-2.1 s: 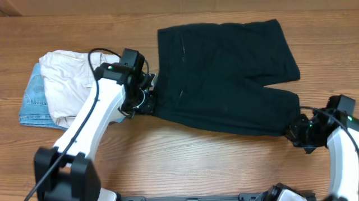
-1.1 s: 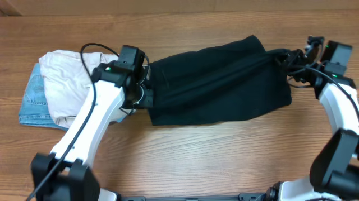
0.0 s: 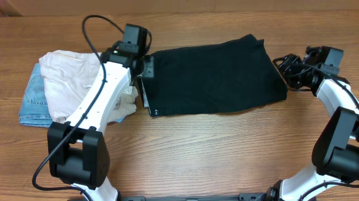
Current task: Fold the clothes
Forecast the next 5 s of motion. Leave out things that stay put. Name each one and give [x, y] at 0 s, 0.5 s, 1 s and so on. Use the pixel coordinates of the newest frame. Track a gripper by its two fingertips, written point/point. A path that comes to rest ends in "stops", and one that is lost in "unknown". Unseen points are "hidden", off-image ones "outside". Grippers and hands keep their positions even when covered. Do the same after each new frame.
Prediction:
black shorts: [215, 80] [214, 84] [214, 88] [213, 91] [214, 91] [220, 92] [229, 94] [229, 96] [204, 97] [199, 96] [198, 95]
robot's left gripper: [134, 69]/[149, 69] [169, 98]/[170, 98] [160, 96]/[166, 98] [151, 83]/[169, 83] [164, 70]/[179, 69] [149, 71]/[171, 72] [159, 96]/[179, 93] [177, 94]/[178, 94] [146, 62]/[147, 62] [197, 88]/[201, 91] [162, 55]/[189, 62]
robot's right gripper: [273, 62]/[279, 71] [251, 93]/[251, 93] [261, 115]/[261, 115] [286, 100]/[286, 100] [251, 108]/[251, 108] [290, 113]/[290, 113] [285, 111]/[285, 111] [279, 106]/[279, 106] [295, 89]/[295, 89] [295, 89]/[295, 89] [279, 93]/[279, 94]

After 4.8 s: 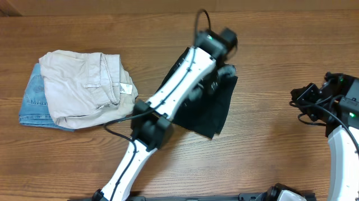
black shorts: [199, 95] [197, 95] [197, 94] [200, 95] [153, 83] [101, 73] [79, 77] [72, 73] [73, 78] [72, 78] [77, 82]
robot's left gripper: [179, 73]/[202, 87] [176, 58]/[193, 60] [162, 68]/[185, 69] [182, 86]/[182, 86] [155, 53]/[155, 53] [85, 76]/[85, 76] [49, 95]/[49, 95] [39, 71]/[39, 71] [30, 90]/[42, 83] outside/[7, 56] [73, 93]/[77, 91]
robot's right gripper: [291, 93]/[291, 93] [271, 91]/[271, 91] [271, 93]/[271, 93] stops

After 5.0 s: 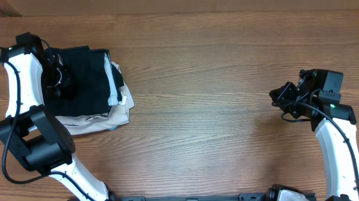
robot's left gripper: [73, 93]/[77, 91] [28, 65]/[44, 59] [6, 115]/[57, 100] [5, 115]/[56, 100] [4, 115]/[55, 100] [4, 115]/[55, 100] [4, 115]/[55, 100] [4, 115]/[55, 100] [4, 115]/[55, 100] [4, 115]/[55, 100] [9, 114]/[58, 97]
robot's right gripper: [270, 94]/[271, 94] [281, 67]/[286, 68] [269, 74]/[294, 73] [265, 67]/[288, 69] [290, 60]/[310, 55] [322, 82]/outside [309, 111]/[344, 122] [273, 123]/[306, 124] [258, 119]/[287, 121] stops

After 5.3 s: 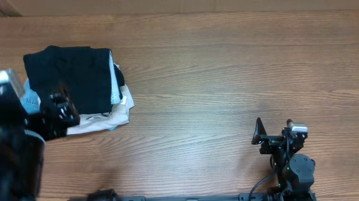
robot's left gripper: [15, 98]/[63, 84] [55, 125]/[92, 115] [72, 126]/[104, 119] [83, 129]/[112, 122] stops

